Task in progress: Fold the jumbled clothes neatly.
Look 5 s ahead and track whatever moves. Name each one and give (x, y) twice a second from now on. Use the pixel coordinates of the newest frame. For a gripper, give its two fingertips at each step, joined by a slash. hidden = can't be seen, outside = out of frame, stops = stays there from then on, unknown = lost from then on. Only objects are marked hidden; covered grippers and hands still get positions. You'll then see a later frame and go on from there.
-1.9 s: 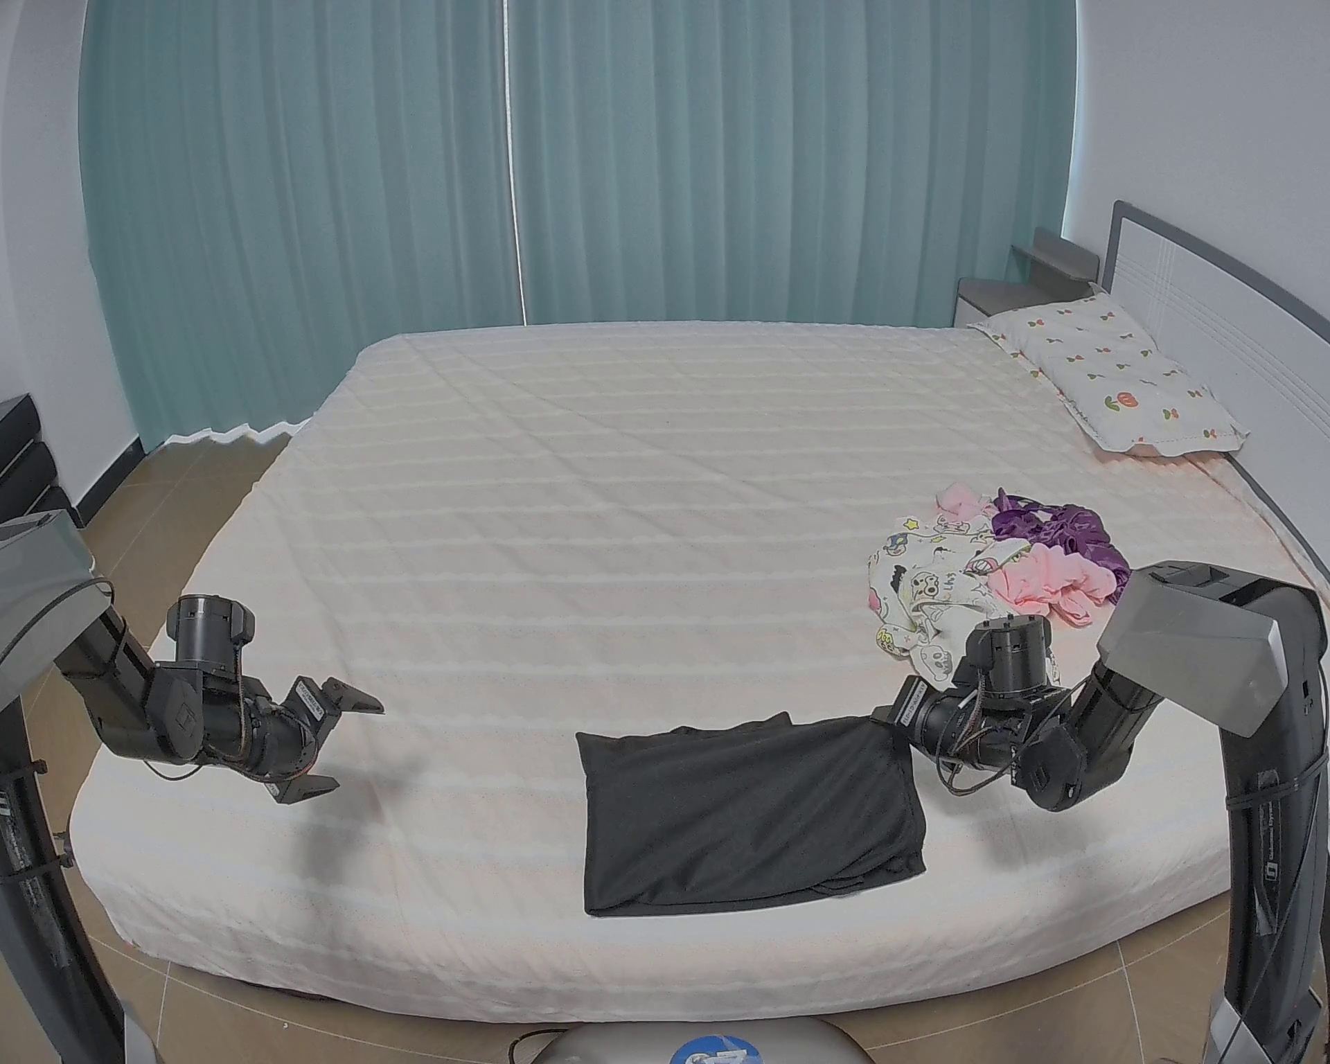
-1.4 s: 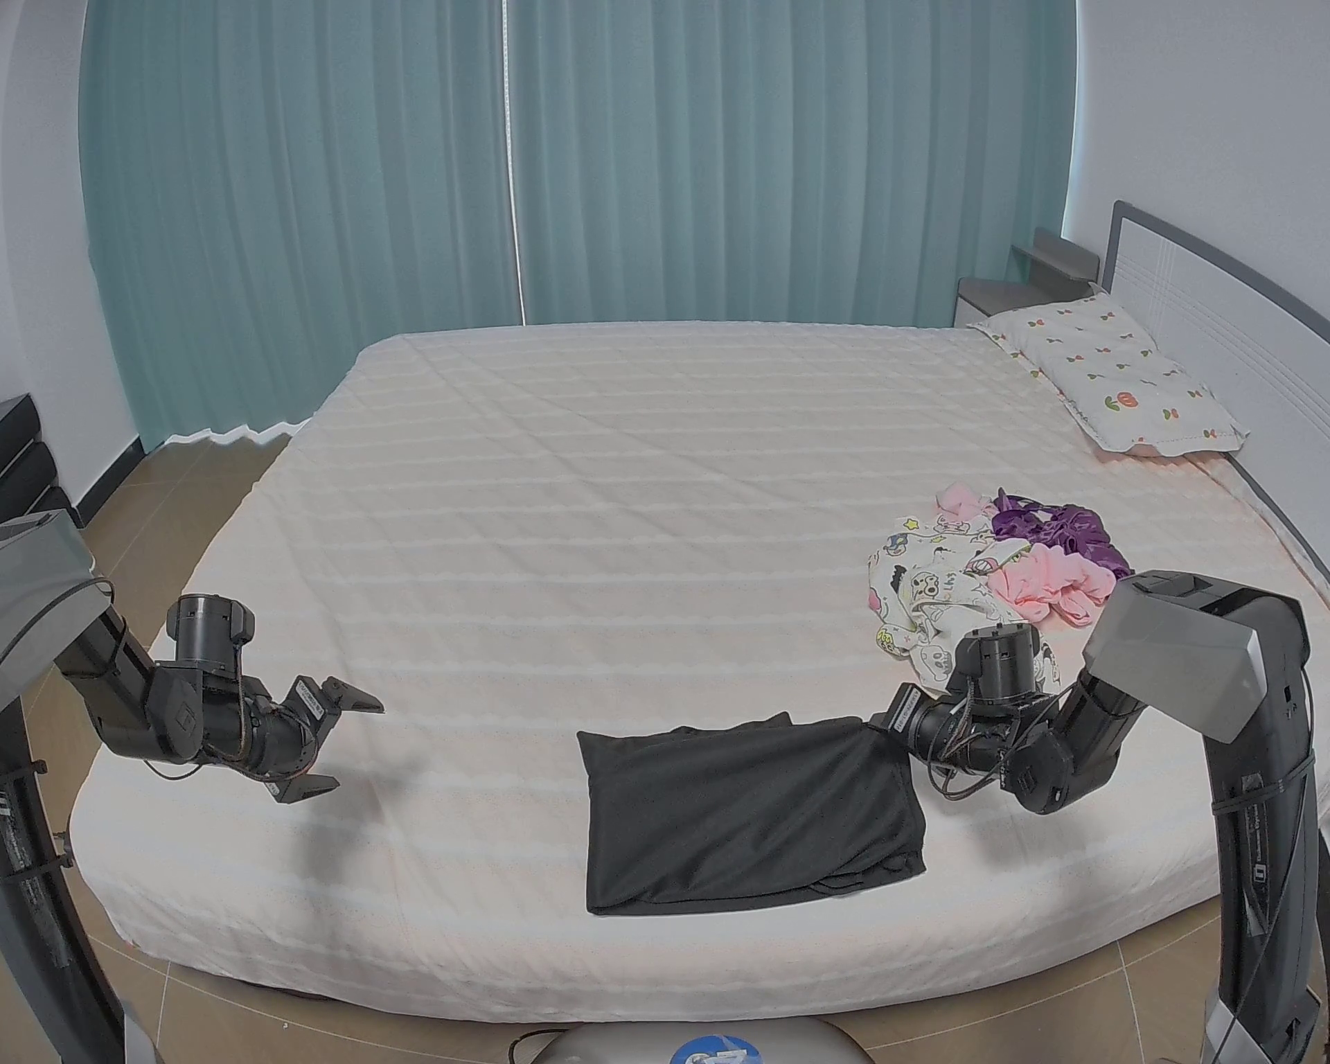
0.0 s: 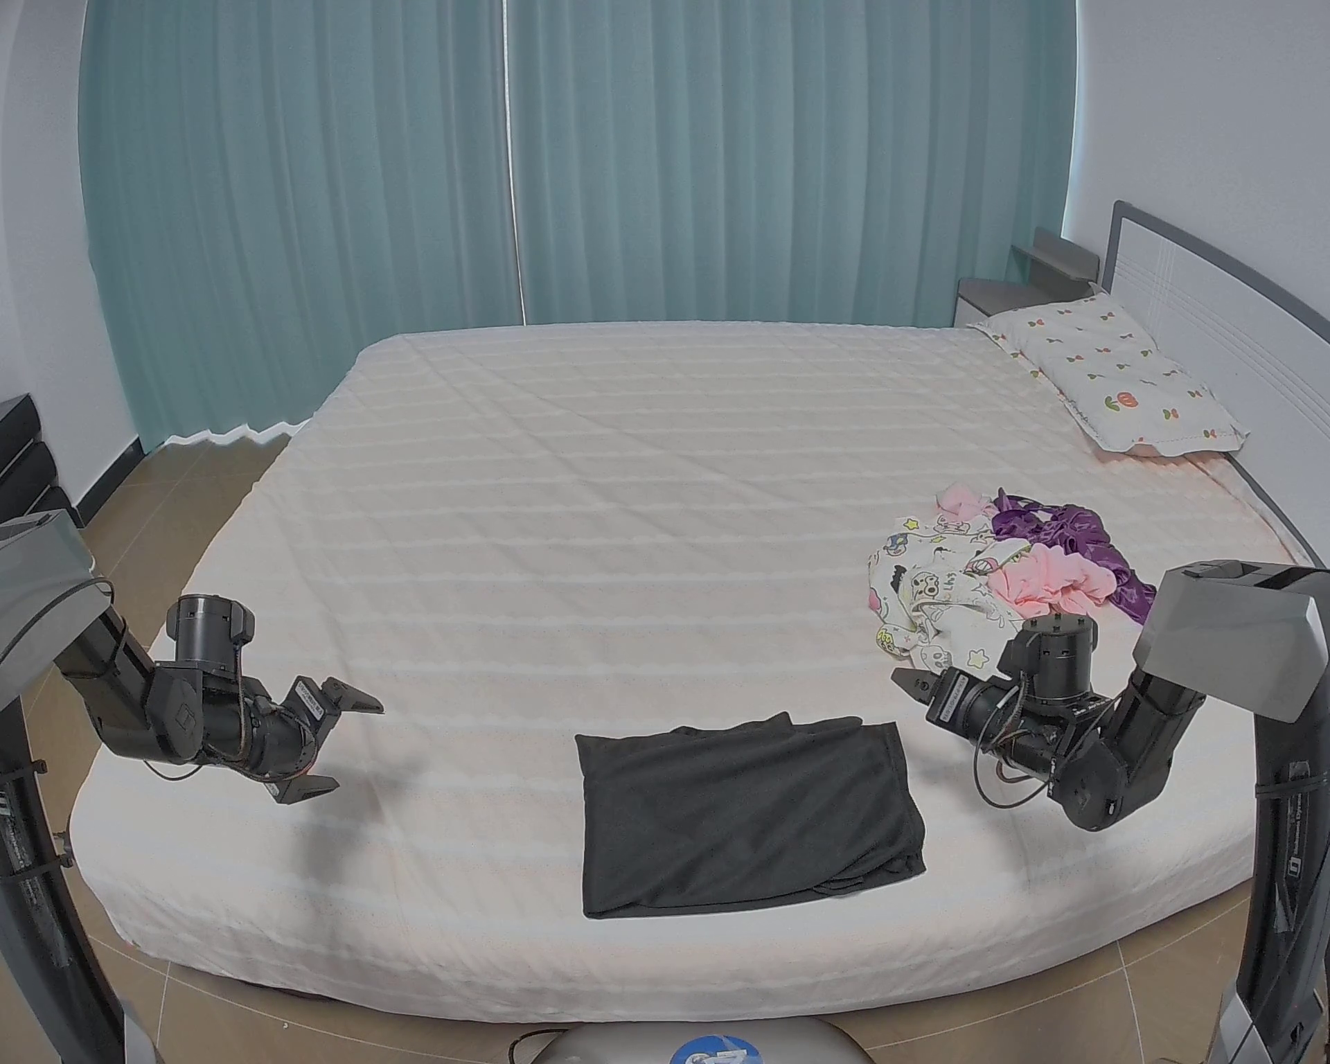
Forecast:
black folded garment: (748, 817) (748, 817) (750, 817) (756, 818) (755, 819) (754, 819) (758, 817) (763, 814) (770, 813) (787, 815) (804, 817)
robot's right gripper: (901, 671)/(965, 703) (884, 767)/(948, 786) (886, 834)/(897, 835) (914, 844)/(918, 845) (889, 802)/(955, 812) (845, 787)/(909, 795) (837, 796)/(877, 802) (864, 783)/(870, 784) (885, 776)/(890, 778) (902, 778)/(908, 780) (922, 778)/(928, 780)

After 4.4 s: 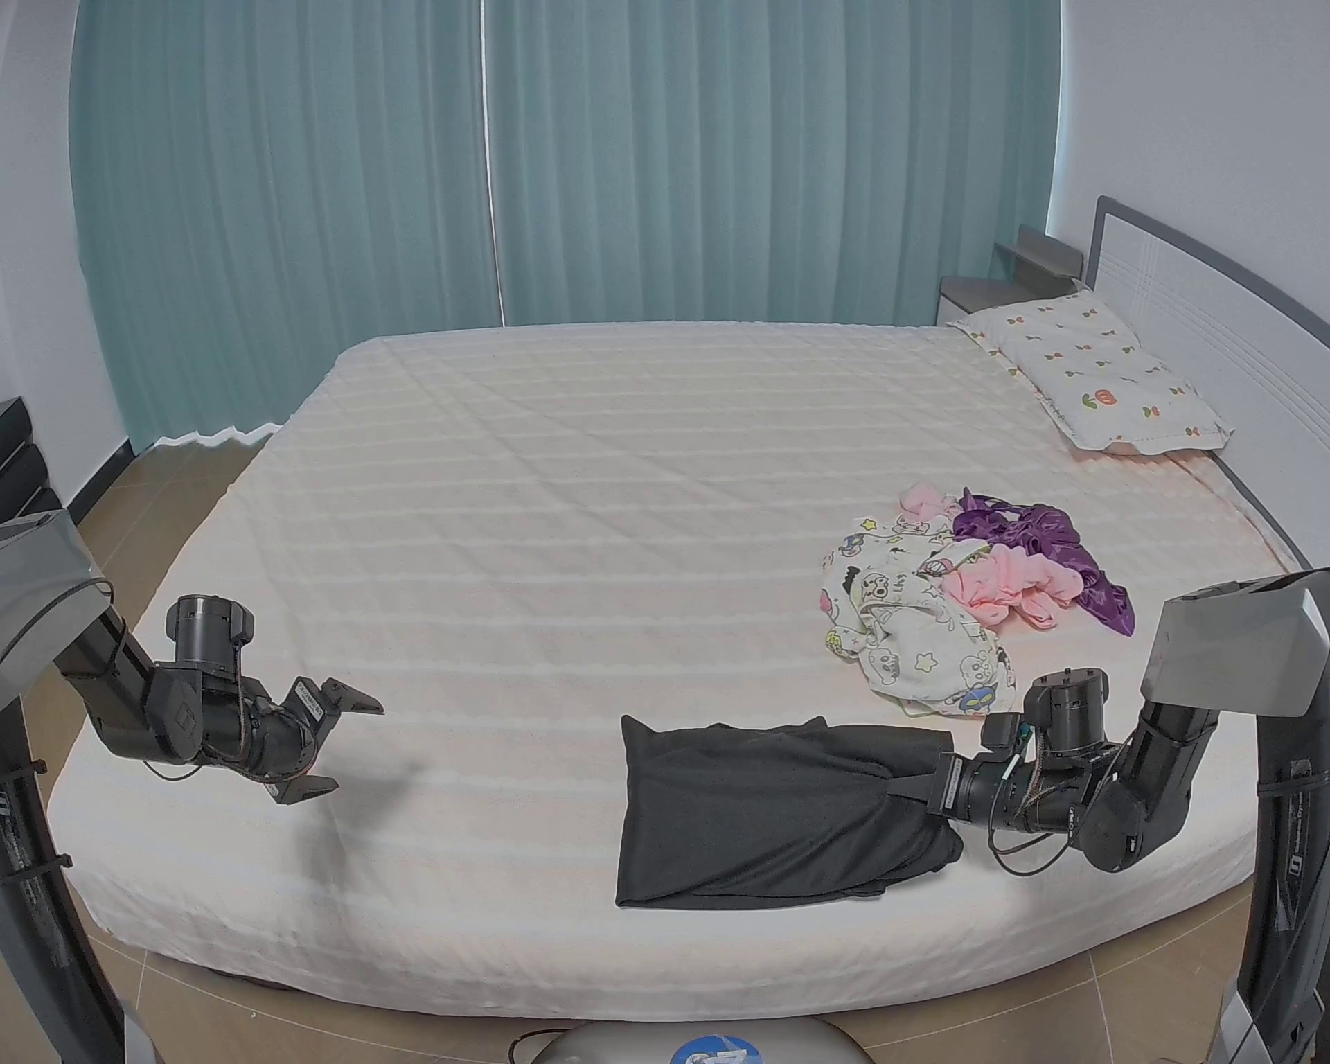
black folded garment: (784, 815) (802, 817) (812, 817) (767, 827) stops
robot's right gripper: (897, 778)/(903, 780) (918, 779)/(923, 782) (923, 783)/(929, 785) (902, 764)/(959, 788) (887, 746)/(938, 778) (924, 747)/(927, 749) (915, 728)/(952, 755) (918, 813)/(975, 835) (895, 880)/(954, 887) (936, 887)/(940, 888) (955, 903)/(959, 903)

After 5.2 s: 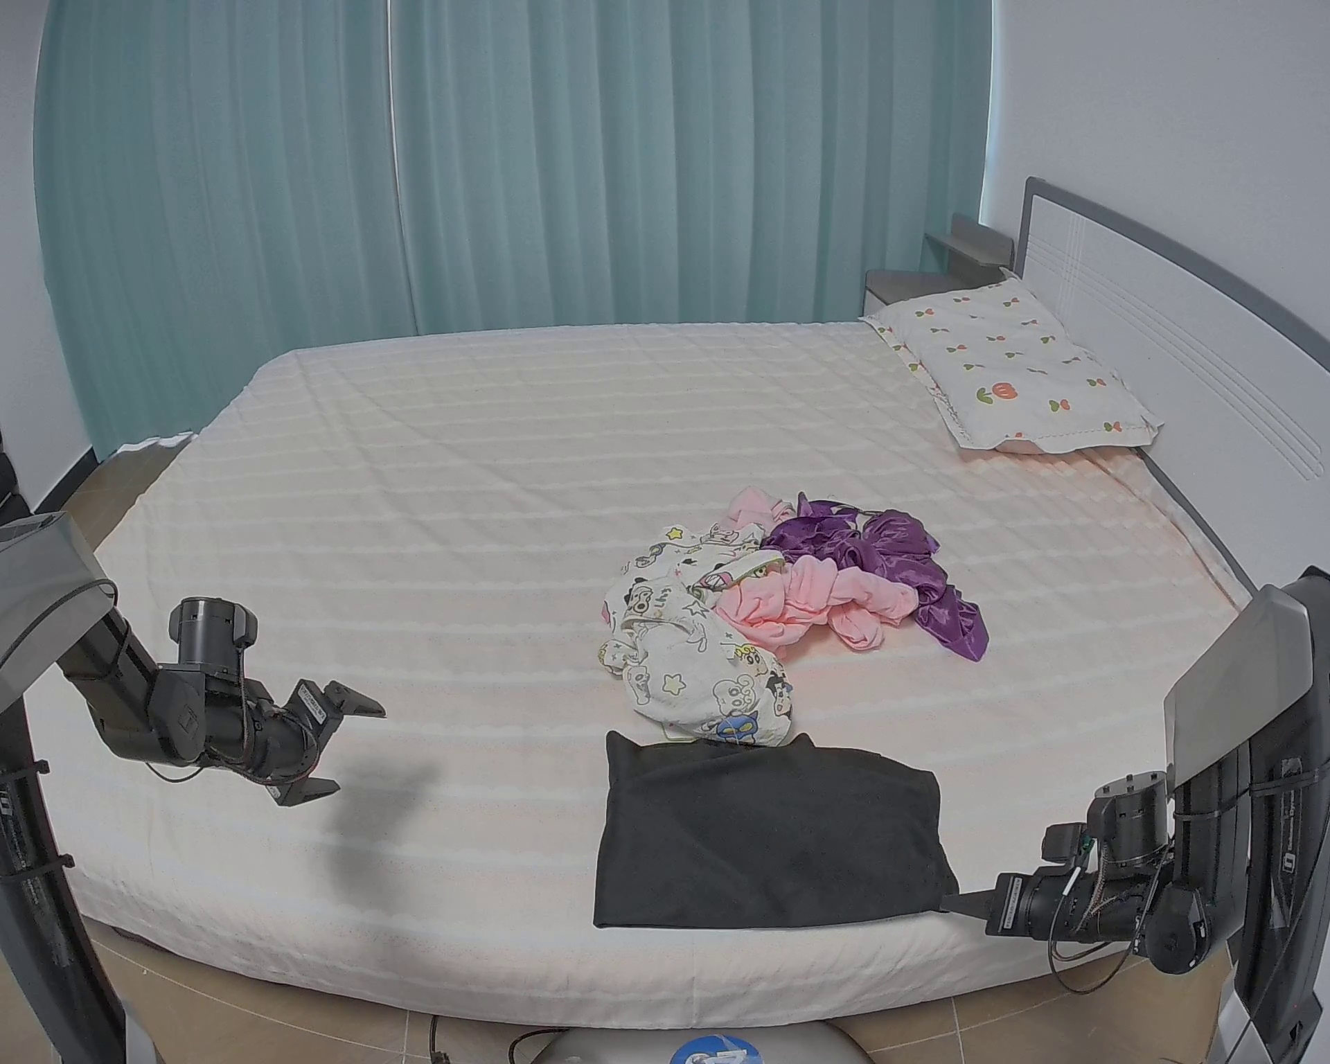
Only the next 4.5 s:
robot's left gripper: (338, 783)/(382, 711) (336, 767)/(378, 693) (271, 666)/(313, 580) (153, 699)/(184, 639) (114, 868)/(180, 929) (66, 882)/(166, 943) stops
robot's right gripper: (941, 897)/(973, 901) (981, 799)/(1038, 814) (1121, 671)/(1166, 692) (1207, 796)/(1246, 779) (1227, 912)/(1284, 850) (1253, 893)/outside (1245, 901)/(1316, 850) stops

